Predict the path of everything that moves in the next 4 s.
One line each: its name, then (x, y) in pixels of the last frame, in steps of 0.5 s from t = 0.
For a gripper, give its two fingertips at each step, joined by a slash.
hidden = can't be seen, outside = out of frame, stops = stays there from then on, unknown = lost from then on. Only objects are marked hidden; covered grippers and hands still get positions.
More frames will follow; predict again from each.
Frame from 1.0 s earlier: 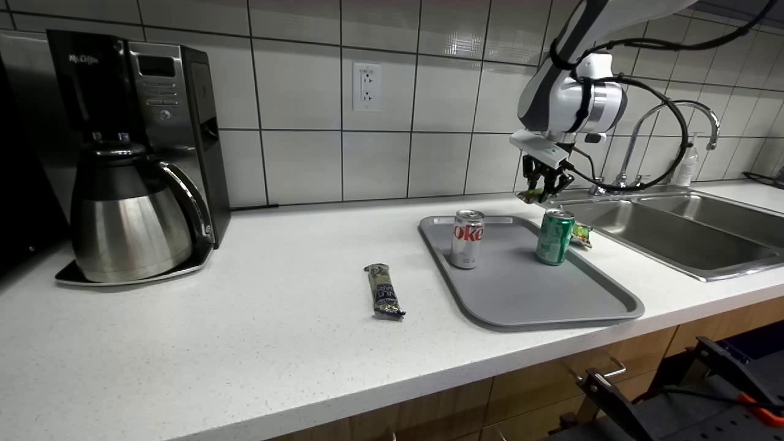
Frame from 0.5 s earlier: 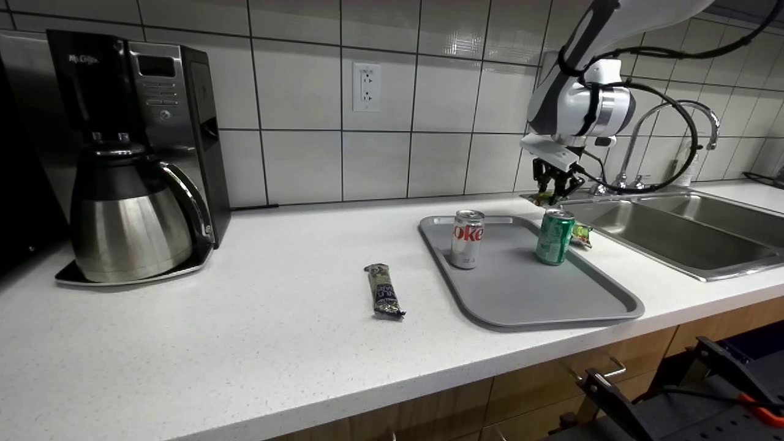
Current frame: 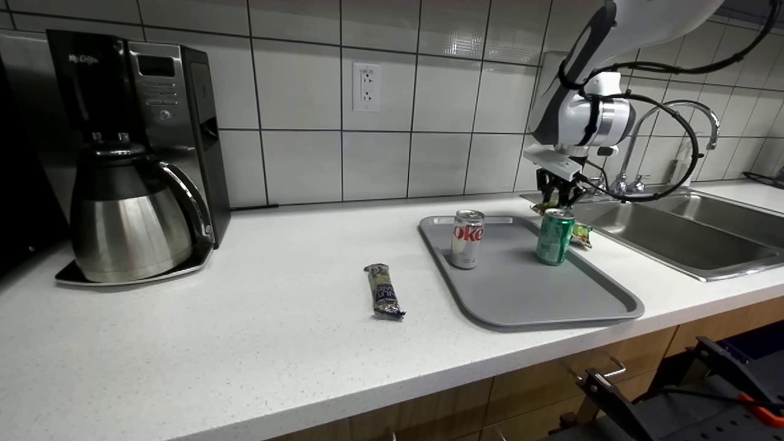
gripper: (557, 214)/(546, 208) (557, 223)/(544, 216) (565, 220)/(537, 206) (564, 216)/(536, 201) (560, 205)/(531, 191) (554, 197)/(524, 183) (547, 191)/(514, 177) (542, 184)/(508, 170) (533, 175)/(496, 160)

